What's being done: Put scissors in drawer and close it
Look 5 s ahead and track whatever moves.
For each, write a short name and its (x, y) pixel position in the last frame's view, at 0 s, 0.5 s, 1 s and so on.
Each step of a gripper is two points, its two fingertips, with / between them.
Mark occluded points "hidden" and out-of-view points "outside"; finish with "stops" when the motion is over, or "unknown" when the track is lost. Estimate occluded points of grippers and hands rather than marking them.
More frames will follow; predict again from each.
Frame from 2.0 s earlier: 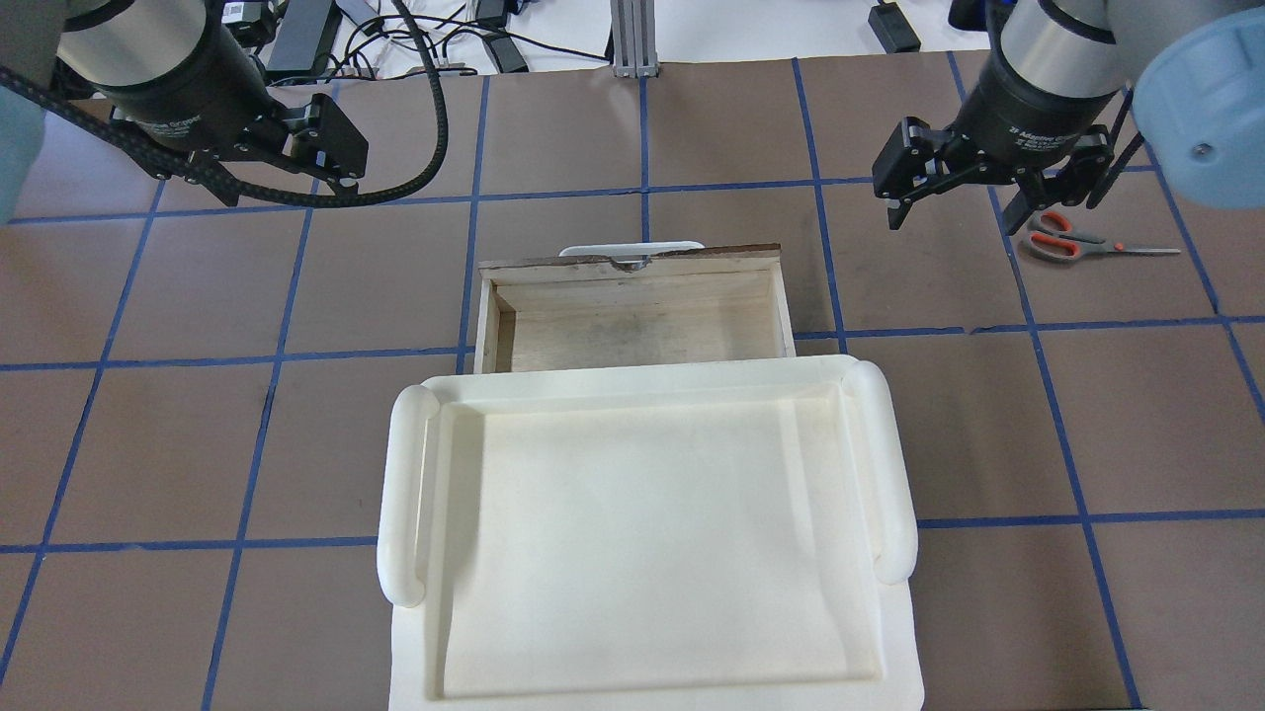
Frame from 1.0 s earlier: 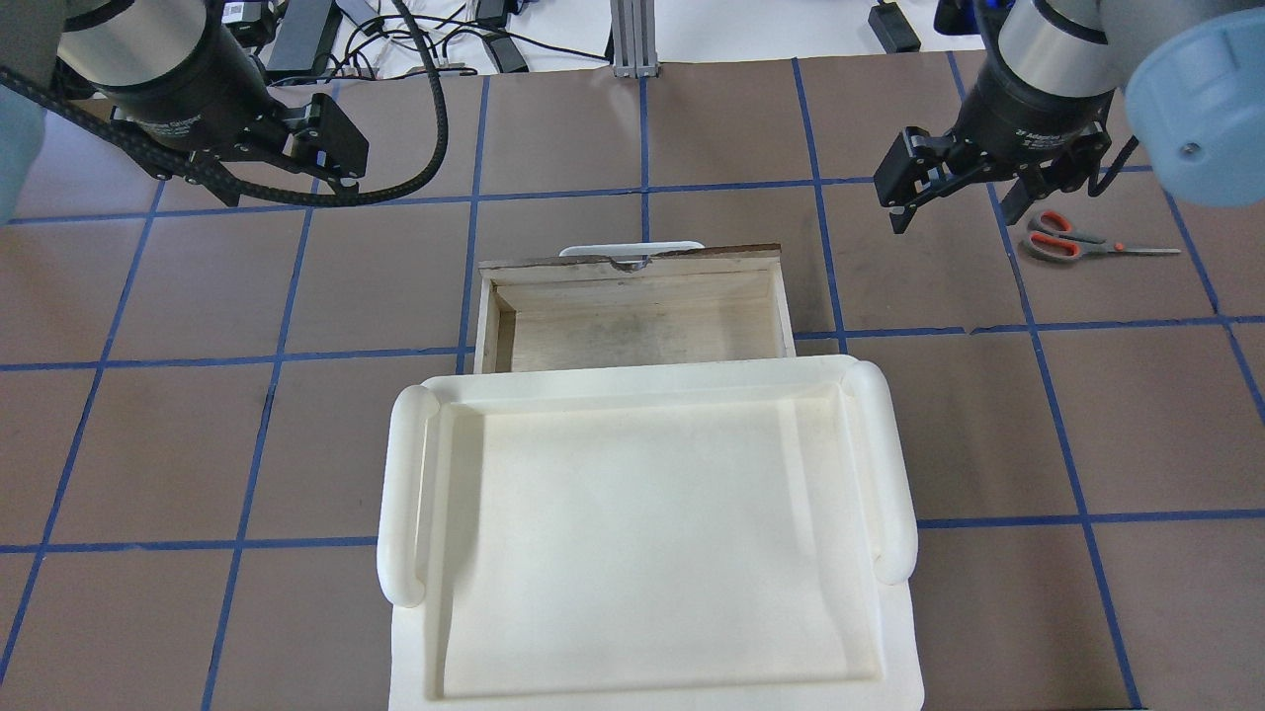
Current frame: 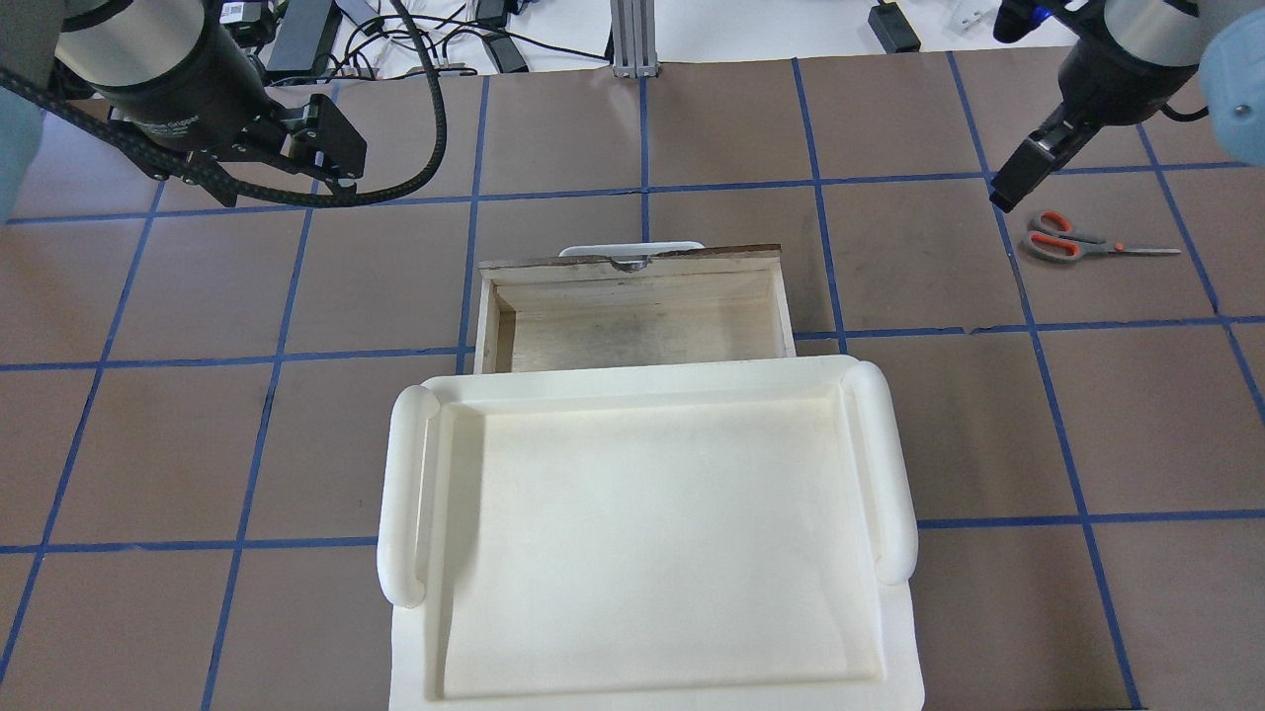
scissors with orange and gray handles: (1087, 241) (1087, 241) (1087, 241) (1087, 241) (1087, 241) (1087, 241) (1087, 241) (1087, 241) (1091, 237) (1100, 225) (1096, 189)
robot's right gripper: (1002, 202)/(1065, 149) (1107, 227)/(1129, 161) (1115, 228)/(1128, 164) (1111, 234)/(1113, 171) (1124, 255)/(1122, 197) (1116, 258)/(1111, 202) (1108, 260)/(1104, 205) (1101, 267)/(1097, 214) (1101, 259)/(1099, 235) (1110, 246)/(1109, 227) (1120, 204)/(1117, 183)

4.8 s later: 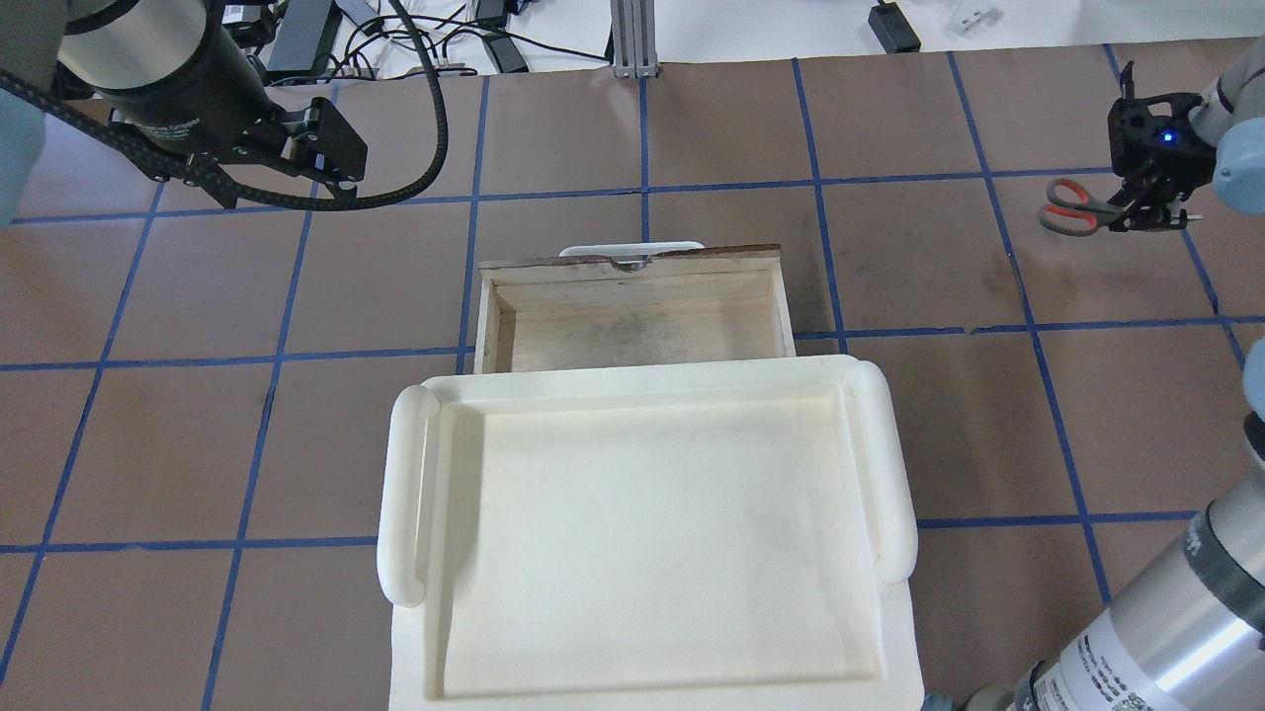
scissors with orange and gray handles: (1109, 211) (1060, 172) (924, 187) (790, 213) (670, 273) (623, 314) (622, 335) stops
robot's right gripper: (1120, 224)/(1118, 204) (1083, 181)/(1079, 159) (946, 186)/(942, 162) (799, 231)/(798, 207) (676, 292)/(675, 268) (634, 331)/(631, 307) (634, 345)/(630, 306) (664, 300)/(681, 224) (719, 217)/(795, 171) (812, 193)/(906, 169) (838, 193)/(934, 178)

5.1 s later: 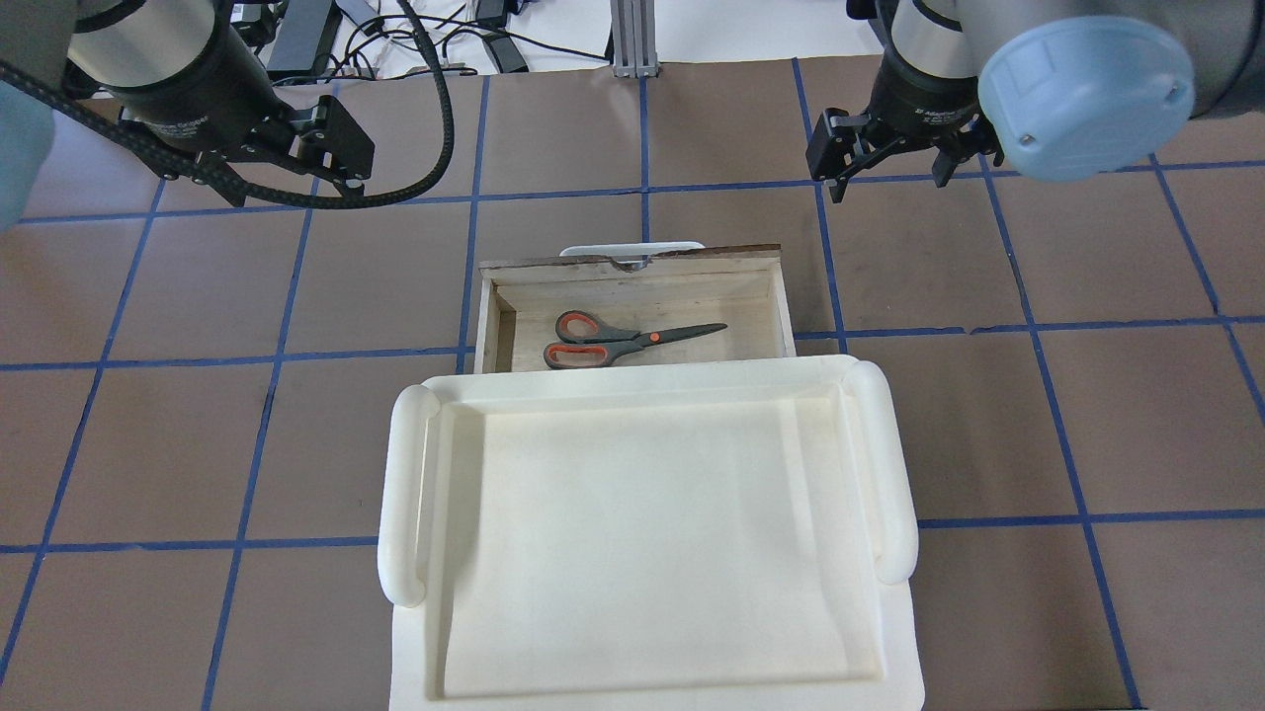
robot's left gripper: (249, 197)/(356, 197) (251, 200)/(357, 199) (279, 208)/(381, 208) (338, 251)/(426, 252) (394, 285)/(468, 284) (405, 196)/(478, 192) (486, 198)/(558, 189) (564, 236)/(632, 216) (590, 248)/(656, 230) (594, 273)/(657, 261) (594, 281)/(661, 272)
robot's right gripper: (839, 194)/(934, 180) (868, 182)/(965, 173) (879, 175)/(979, 166) (873, 188)/(973, 180) (874, 202)/(973, 195) (876, 212)/(975, 205) stops

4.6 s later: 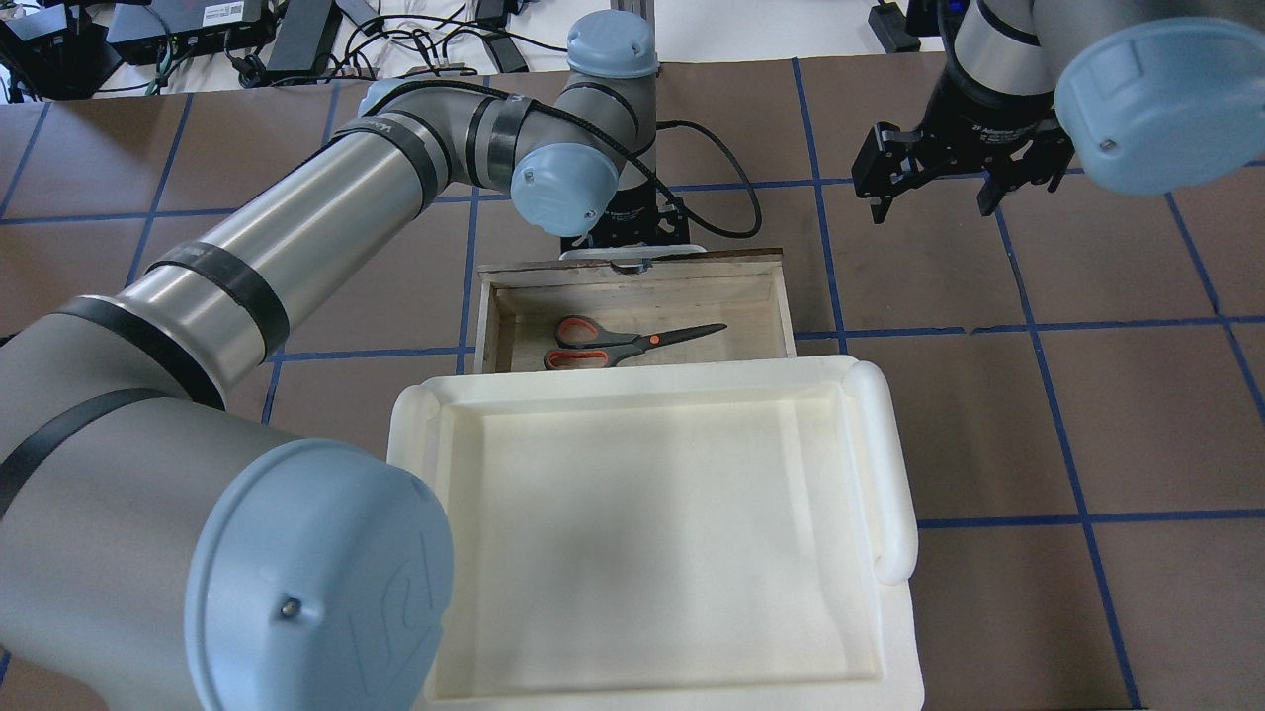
wooden drawer with white handle: (635, 324) (636, 332) (636, 342) (633, 364) (629, 387) hidden hidden hidden hidden hidden hidden
robot's left gripper: (592, 275)/(659, 264) (595, 285)/(662, 277) (596, 294)/(666, 287) (592, 294)/(665, 288) (586, 317)/(663, 309) (567, 380)/(646, 373) (568, 407)/(647, 402) (571, 412)/(651, 409) (558, 335)/(635, 325) (520, 248)/(600, 245) (461, 191)/(551, 189)

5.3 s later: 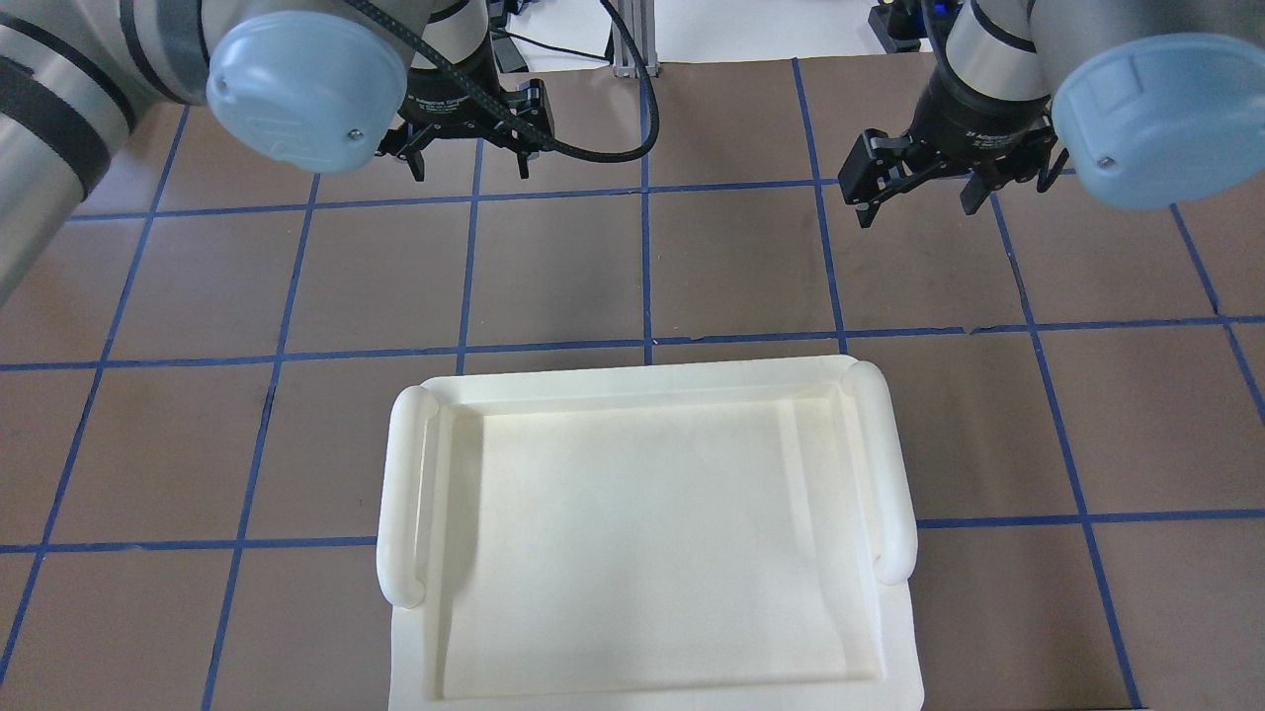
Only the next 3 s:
robot's left gripper: (424, 174)/(519, 170) (375, 199)/(477, 197) (307, 191)/(415, 181) (275, 196)/(385, 190) (275, 174)/(384, 168) (277, 153)/(385, 143) (278, 168)/(386, 158)

